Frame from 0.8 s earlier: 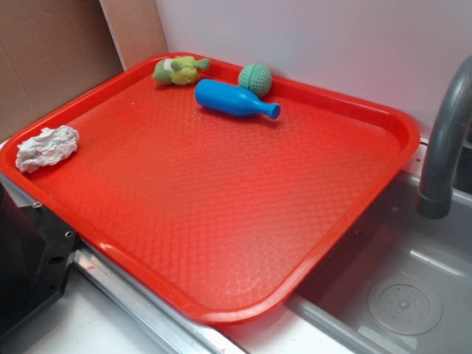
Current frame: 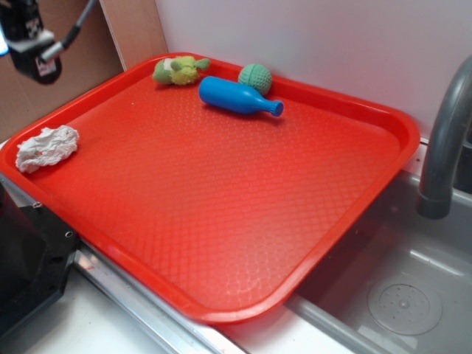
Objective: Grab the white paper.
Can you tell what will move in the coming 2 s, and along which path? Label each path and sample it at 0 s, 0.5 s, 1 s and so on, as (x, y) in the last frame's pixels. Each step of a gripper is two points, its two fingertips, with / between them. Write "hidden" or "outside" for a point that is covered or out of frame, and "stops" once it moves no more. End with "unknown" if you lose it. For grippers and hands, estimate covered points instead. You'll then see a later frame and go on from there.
crumpled white paper: (46, 148) (46, 149) (44, 150) (53, 138) (66, 89)
robot's right gripper: (1, 44)/(43, 64) (39, 121)/(62, 143) (40, 151)/(65, 170) (51, 153)/(68, 169) (56, 126)/(66, 134)

